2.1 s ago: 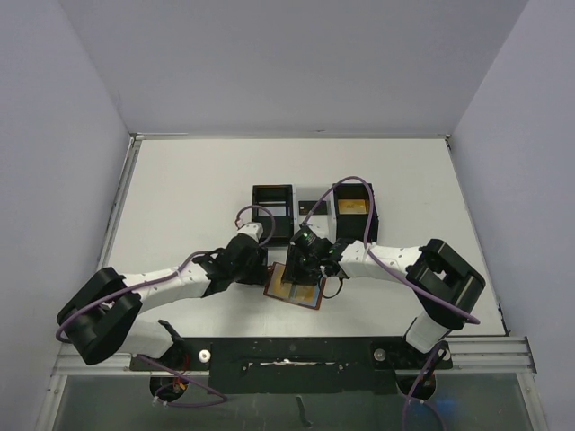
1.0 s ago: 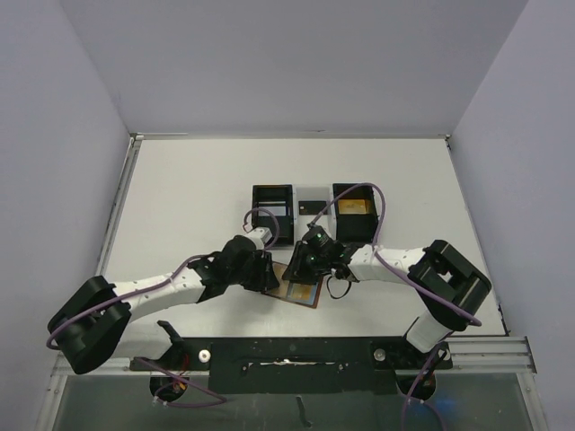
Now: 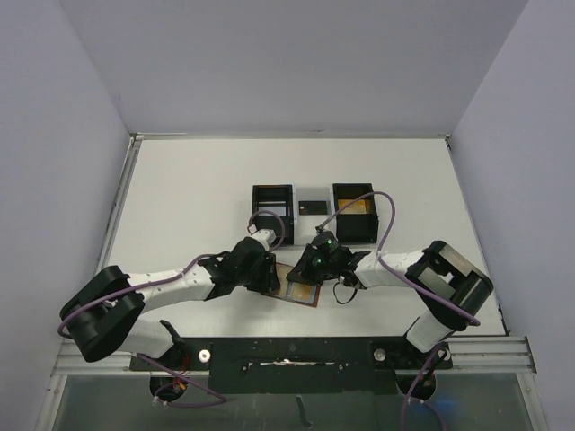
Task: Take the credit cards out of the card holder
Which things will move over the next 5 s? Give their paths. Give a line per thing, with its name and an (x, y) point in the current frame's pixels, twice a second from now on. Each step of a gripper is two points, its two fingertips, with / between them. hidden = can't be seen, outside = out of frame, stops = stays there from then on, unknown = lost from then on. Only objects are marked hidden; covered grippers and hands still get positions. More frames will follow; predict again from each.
gold credit card: (281, 283) (284, 283) (287, 283) (288, 283) (289, 283) (289, 283) (291, 283) (295, 284) stops
robot's left gripper: (273, 284)/(279, 285) (268, 283)/(276, 284) (269, 282)/(275, 283) (262, 281)/(271, 282) (282, 277)/(287, 278) (276, 280)/(277, 281) (277, 280)/(277, 280) (274, 283)/(275, 283) (288, 276)/(291, 276) (289, 283)/(289, 283) (288, 283)/(288, 283)
robot's right gripper: (287, 278)/(287, 278) (292, 278)/(292, 278) (299, 280)/(300, 280) (299, 278)/(299, 279) (299, 279)/(299, 279) (297, 278)/(298, 279) (295, 280)/(296, 280) (304, 281)/(304, 281) (300, 278)/(301, 278) (301, 278)/(302, 278) (295, 279)/(297, 280)

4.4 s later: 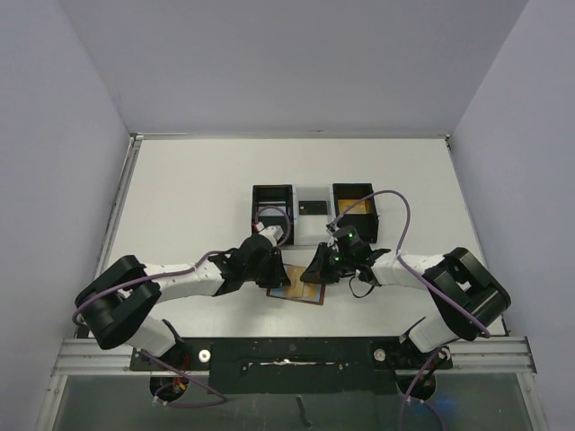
gold credit card: (296, 282) (296, 282) (297, 282) (298, 282) (299, 281) (299, 281) (299, 281) (301, 279) (311, 269) (326, 259) (338, 252)
robot's left gripper: (290, 282)/(290, 282) (288, 282)/(288, 282) (288, 282)/(288, 282) (288, 283)/(288, 283) (288, 283)/(288, 283) (288, 283)/(288, 283) (287, 283)/(287, 283) (287, 283)/(287, 283) (284, 282)/(284, 282) (301, 277)/(304, 278) (292, 284)/(295, 285)
robot's right gripper: (301, 278)/(302, 278) (299, 275)/(302, 278) (295, 279)/(297, 281) (299, 282)/(300, 282) (300, 279)/(303, 281) (300, 278)/(300, 278) (300, 278)/(302, 279) (301, 279)/(301, 279) (314, 267)/(314, 267) (331, 256)/(331, 256) (338, 255)/(338, 255)

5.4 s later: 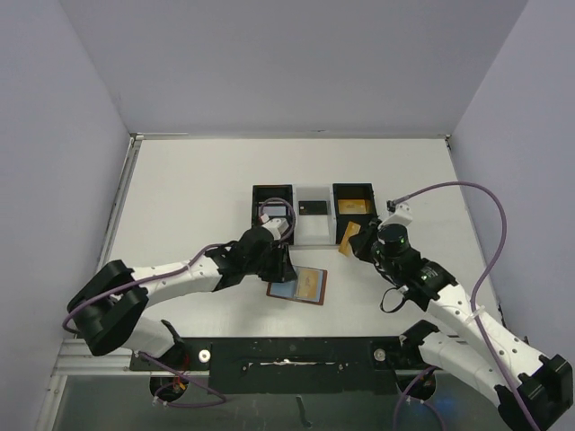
gold credit card: (349, 238) (381, 214) (364, 201) (349, 207) hidden hidden hidden hidden hidden (353, 205) (353, 205)
robot's left gripper: (292, 276)/(296, 276) (251, 245)/(269, 245) (215, 235)/(236, 234) (207, 236)/(229, 235) (203, 234)/(225, 233) (200, 232)/(221, 230) (204, 234)/(225, 233) (205, 236)/(226, 234) (207, 235)/(228, 234) (217, 230)/(236, 233) (233, 235)/(248, 239)
robot's right gripper: (351, 238)/(351, 238) (384, 214)/(384, 214) (364, 199)/(364, 199) (360, 205)/(360, 205) (360, 210)/(360, 210) (352, 196)/(352, 196) (347, 207)/(349, 200) (348, 211)/(350, 200) (347, 197)/(354, 184) (341, 177)/(366, 163) (301, 231)/(321, 232)

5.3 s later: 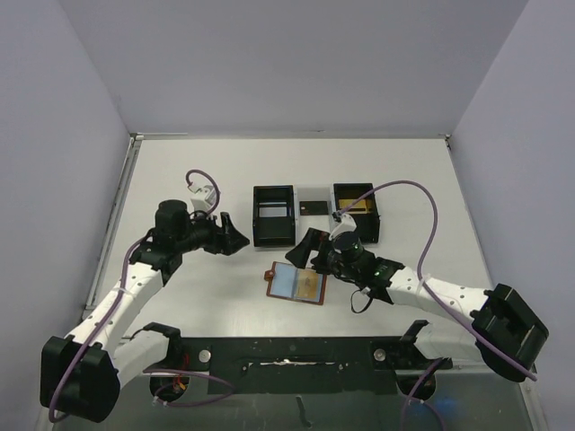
gold credit card: (307, 285) (307, 285) (307, 285) (304, 283) (300, 282) (300, 282) (299, 283) stops
robot's left gripper: (235, 236)/(249, 240) (260, 257)/(268, 259) (291, 270)/(296, 271) (292, 279)/(296, 278) (291, 277)/(296, 276) (292, 282)/(292, 282) (293, 280)/(293, 280) (290, 284)/(290, 284) stops
robot's right gripper: (287, 254)/(310, 259) (296, 268)/(313, 275) (306, 277)/(315, 281) (309, 280)/(313, 281) (307, 279)/(309, 281) (306, 280)/(308, 280) (310, 281)/(312, 282) (314, 276)/(316, 277) (301, 278)/(305, 279) stops

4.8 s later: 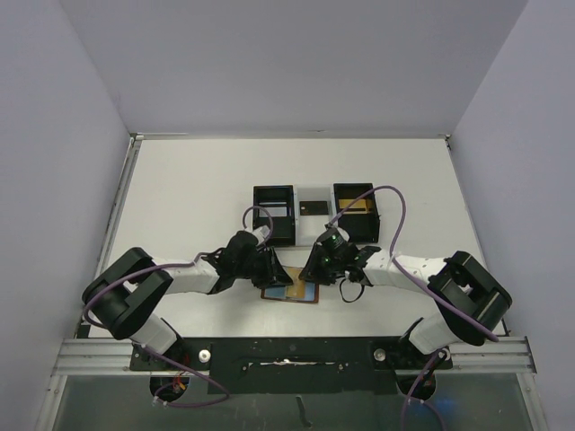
gold credit card: (296, 284) (294, 283) (296, 284) (296, 284) (296, 284) (296, 283) (296, 283) (295, 283) (290, 279) (289, 278) (279, 269)
robot's left gripper: (288, 283)/(292, 282) (287, 284)/(291, 283) (286, 284)/(289, 283) (285, 284)/(289, 283) (288, 284)/(289, 283) (290, 283)/(290, 283) (290, 284)/(291, 284) (291, 283)/(291, 283) (287, 278)/(287, 278) (285, 278)/(285, 278) (277, 268)/(277, 268)
robot's right gripper: (300, 277)/(304, 279) (299, 277)/(302, 279) (301, 277)/(306, 279) (299, 280)/(304, 282) (299, 280)/(304, 282) (300, 280)/(304, 281) (301, 280)/(304, 281) (300, 280)/(304, 281) (291, 269)/(298, 271) (296, 279)/(299, 280) (290, 274)/(305, 277)

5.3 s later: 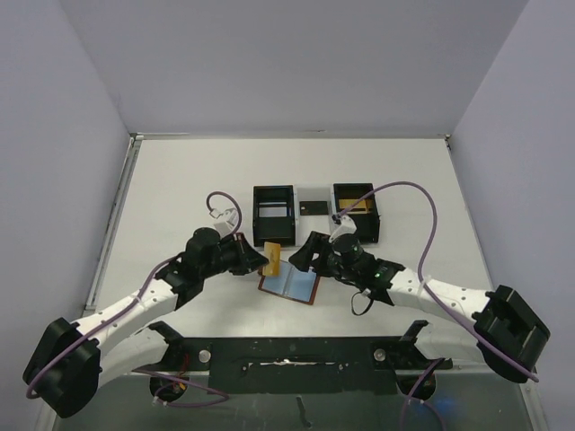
gold credit card: (271, 259) (278, 255) (284, 254) (287, 255) (297, 246) (328, 229) hidden hidden hidden hidden hidden
robot's left gripper: (269, 260)/(269, 260) (273, 256)/(273, 256) (281, 256)/(281, 256) (283, 257)/(283, 257) (279, 257)/(282, 257) (249, 250)/(265, 248) (233, 251)/(253, 252) (207, 244)/(229, 239) (213, 239)/(234, 237) stops
robot's right gripper: (291, 258)/(308, 262) (309, 242)/(322, 244) (299, 255)/(307, 253) (292, 252)/(293, 251) (293, 250)/(293, 250) (333, 224)/(333, 224) (361, 216)/(361, 216) (379, 208)/(379, 208) (363, 210)/(363, 210) (358, 206)/(358, 206) (352, 203)/(352, 203)

